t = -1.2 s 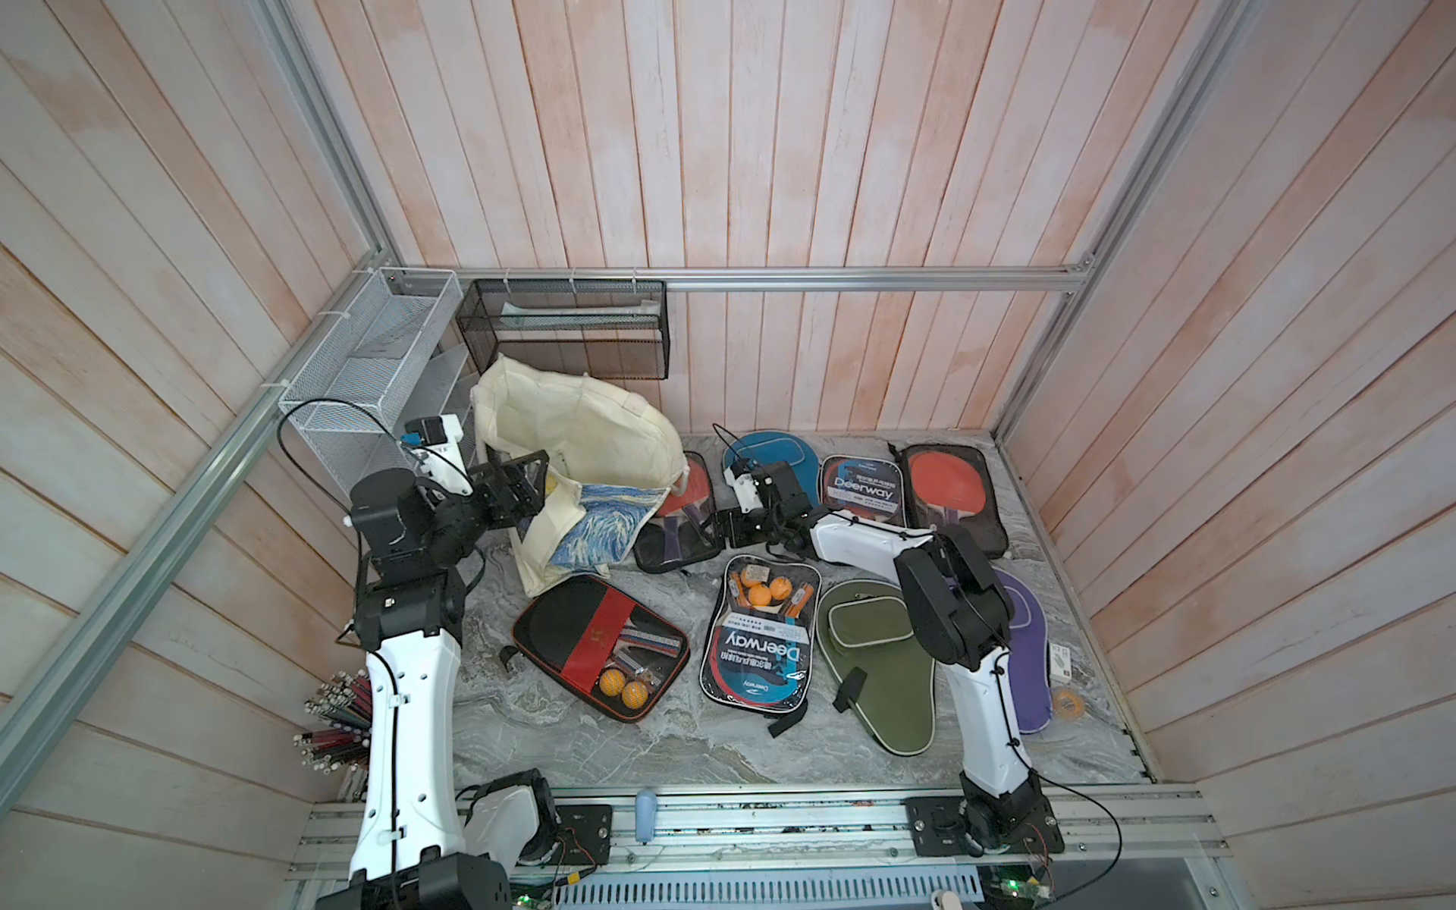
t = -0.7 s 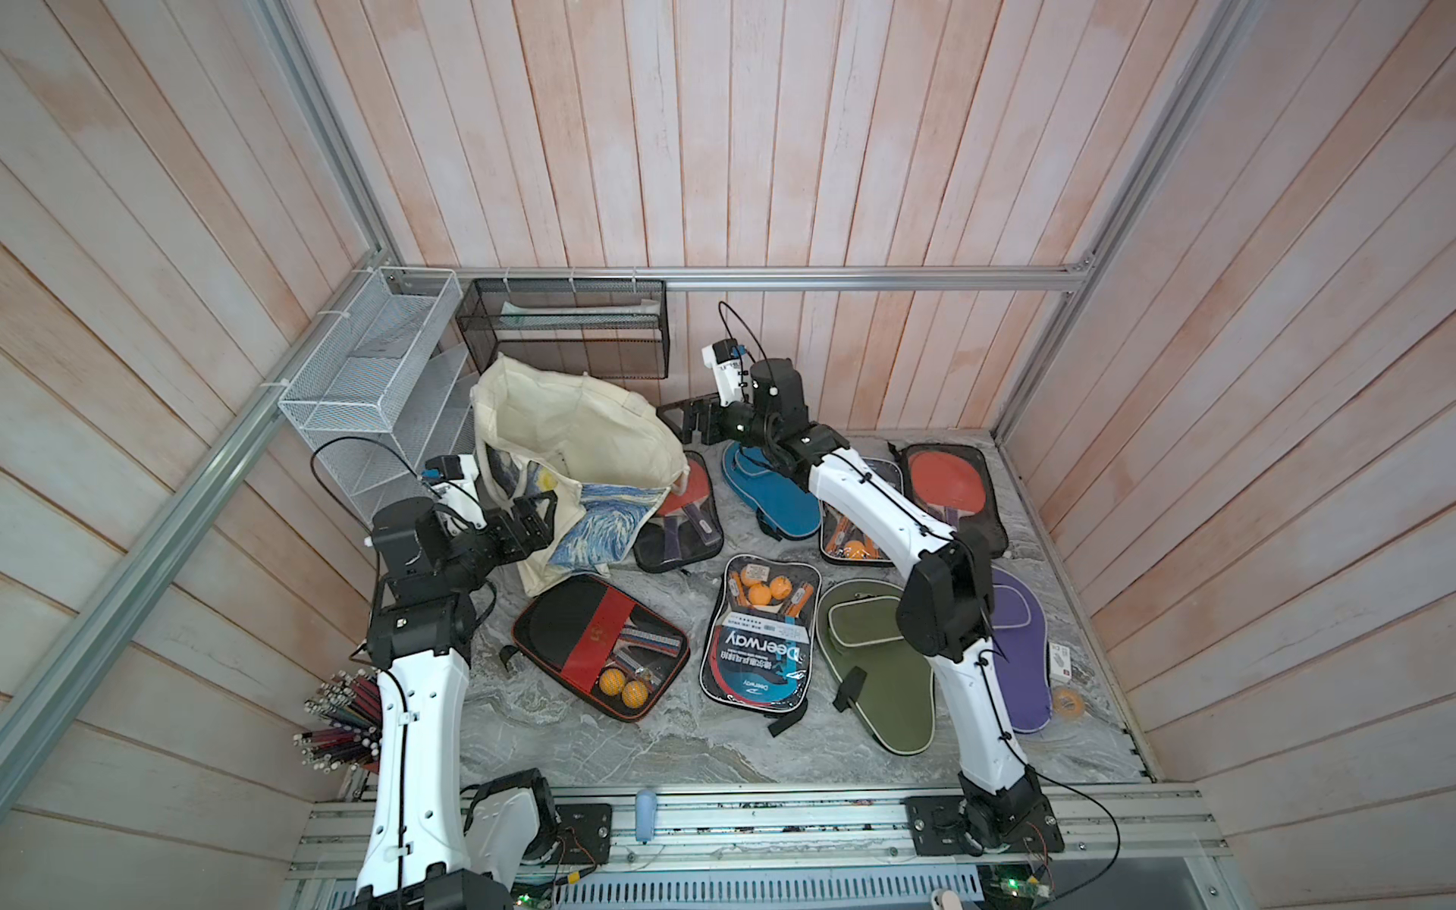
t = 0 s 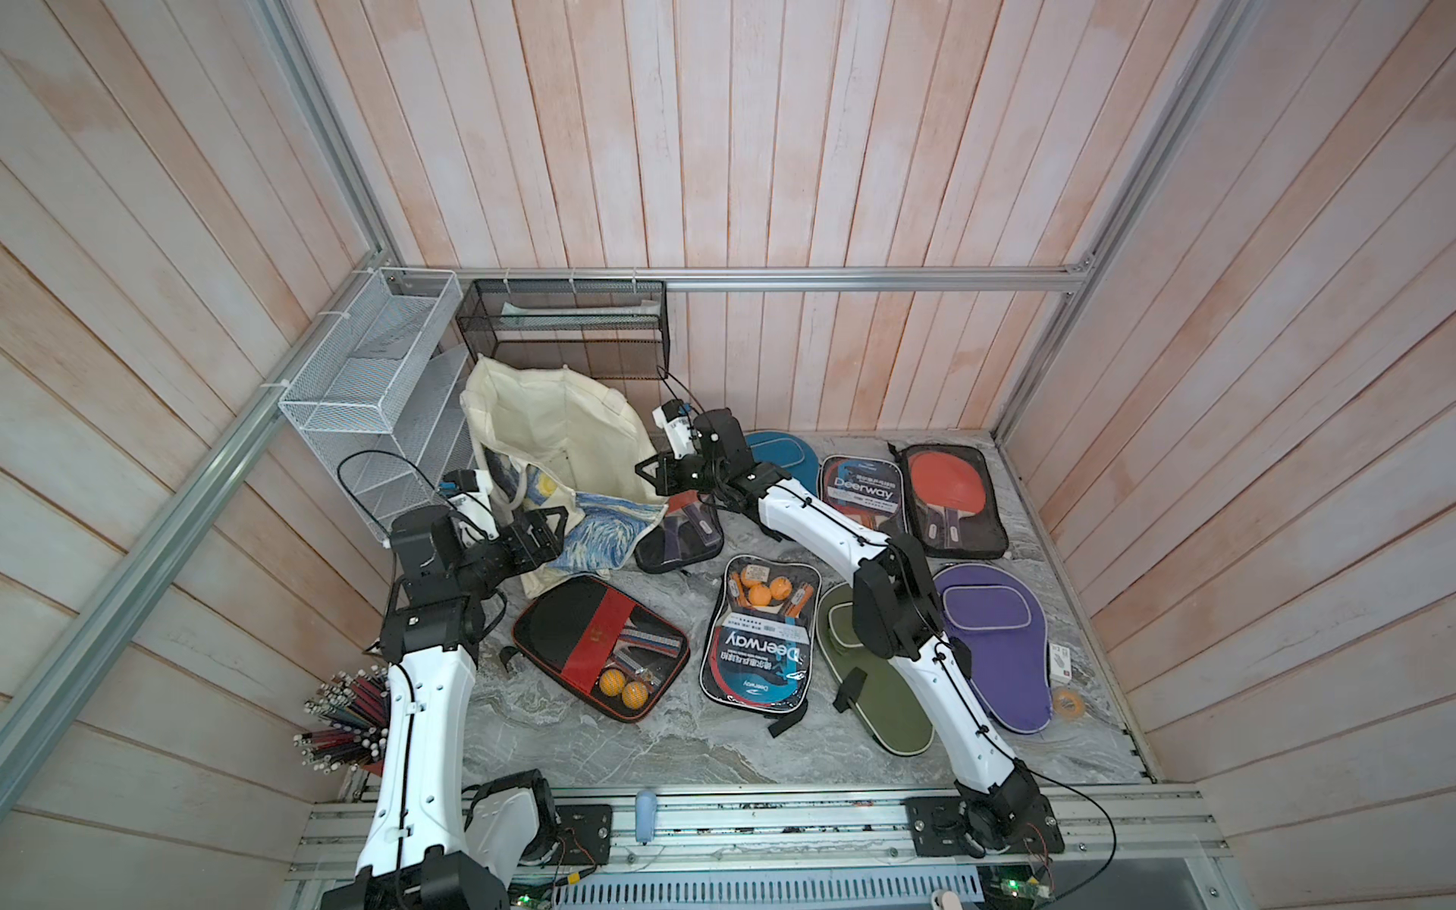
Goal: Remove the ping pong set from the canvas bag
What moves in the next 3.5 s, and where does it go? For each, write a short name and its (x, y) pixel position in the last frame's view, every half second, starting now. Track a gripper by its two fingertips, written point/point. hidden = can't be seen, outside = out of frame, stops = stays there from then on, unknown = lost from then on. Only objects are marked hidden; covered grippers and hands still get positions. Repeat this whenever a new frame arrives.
robot's left gripper: (516, 528)/(565, 512) (519, 531)/(567, 515) (518, 533)/(566, 518) (502, 514)/(559, 509) (462, 564)/(525, 543) (492, 614)/(548, 588) (520, 571)/(576, 558) (518, 559)/(574, 548)
robot's right gripper: (635, 468)/(637, 468) (621, 468)/(624, 467) (598, 443)/(603, 442) (637, 451)/(681, 427) (903, 507)/(969, 497) (920, 560)/(980, 564) stops

